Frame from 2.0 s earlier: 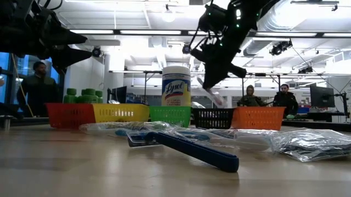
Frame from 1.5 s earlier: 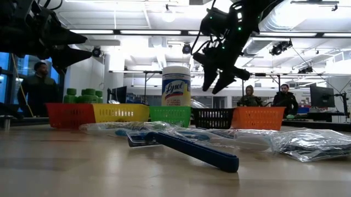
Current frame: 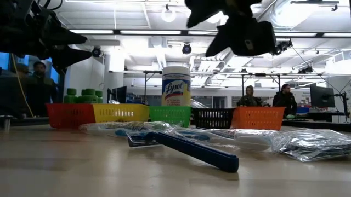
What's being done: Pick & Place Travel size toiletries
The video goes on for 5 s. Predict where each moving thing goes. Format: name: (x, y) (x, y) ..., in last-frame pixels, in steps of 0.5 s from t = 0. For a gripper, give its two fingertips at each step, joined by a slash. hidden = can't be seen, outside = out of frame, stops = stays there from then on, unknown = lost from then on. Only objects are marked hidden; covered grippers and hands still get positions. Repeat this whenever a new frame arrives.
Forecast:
wrapped blue toothbrush: (222, 139) (222, 139) (222, 139) (222, 137) (224, 127) (222, 95) (215, 70) (210, 71) (207, 88) (203, 106) (203, 106)
robot's right gripper: (194, 32)/(210, 56) (196, 80)/(216, 91) (201, 119)/(221, 123) (201, 133)/(221, 134) (211, 143)/(215, 143) (210, 104)/(211, 104) (225, 52)/(226, 52) (211, 76)/(211, 76) (210, 91)/(211, 91) (203, 94)/(209, 94) (197, 74)/(203, 78)

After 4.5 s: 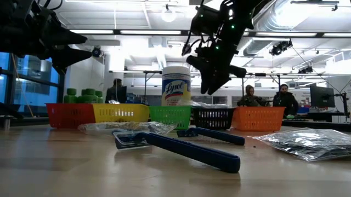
toothbrush in clear wrapper: (127, 129) (127, 129) (127, 129) (127, 129) (127, 129) (127, 129) (127, 129) (124, 128) (133, 94) (184, 65) (212, 72)
robot's right gripper: (203, 94)/(209, 94) (197, 74)/(203, 78) (176, 48)/(180, 57) (127, 80)/(139, 90) (134, 104)/(148, 105) (139, 122)/(153, 122) (141, 134)/(154, 132) (153, 141)/(159, 140) (147, 114)/(148, 114) (210, 60)/(211, 60) (228, 81)/(229, 81)

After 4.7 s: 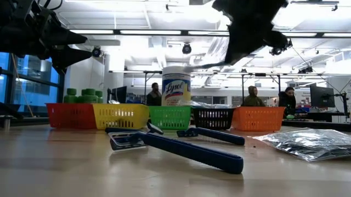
toothbrush in clear wrapper: (214, 62) (210, 79) (206, 97) (205, 101) (205, 102) (205, 102) (205, 102) (205, 102) (207, 102) stops
robot's right gripper: (227, 64)/(228, 65) (223, 86)/(224, 87) (217, 101)/(218, 101) (216, 103)/(220, 103) (215, 104)/(225, 107) (215, 97)/(225, 102) (214, 75)/(216, 78) (204, 90)/(204, 90) (185, 95)/(185, 95) (189, 104)/(189, 104) (194, 104)/(194, 104)

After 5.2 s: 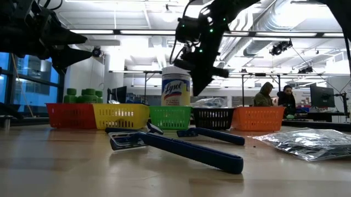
robot's right gripper: (195, 96)/(195, 96) (217, 103)/(217, 103) (214, 109)/(214, 109) (212, 89)/(213, 89) (223, 71)/(228, 77) (262, 61)/(267, 69) (298, 68)/(316, 73) (292, 104)/(315, 108) (300, 127)/(325, 130) (334, 133)/outside (327, 141)/outside

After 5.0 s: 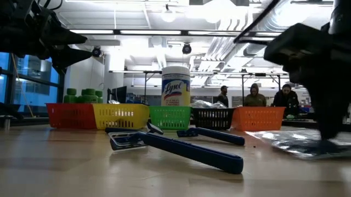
clear bag of black hair ties: (305, 143) (285, 141) (265, 139) (247, 136) (229, 134) (229, 134) (229, 134) (227, 134) (217, 135) (213, 132) (215, 126)
blue disposable razor: (211, 136) (207, 136) (201, 136) (194, 135) (188, 135) (188, 135) (188, 135) (186, 135) (175, 135) (168, 135) (165, 135)
robot's right gripper: (327, 141)/outside (297, 150)/(320, 160) (311, 157)/(311, 157) (253, 86)/(253, 87) (209, 60)/(209, 60) (230, 90)/(240, 100) (218, 111)/(233, 117) (217, 130)/(231, 130) (217, 149)/(230, 148) (221, 151)/(224, 151) (219, 138)/(219, 138)

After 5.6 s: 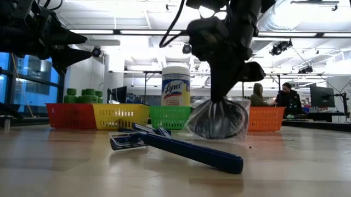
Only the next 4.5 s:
clear bag of black hair ties: (218, 119) (199, 104) (176, 80) (173, 88) (173, 95) (171, 113) (171, 118) stops
robot's right gripper: (216, 102)/(216, 102) (203, 90)/(203, 90) (181, 61)/(181, 61) (181, 76)/(181, 76) (179, 85)/(179, 85) (176, 86)/(181, 89) (171, 70)/(180, 78) (166, 57)/(176, 69) (175, 44)/(189, 59) (174, 30)/(189, 46)

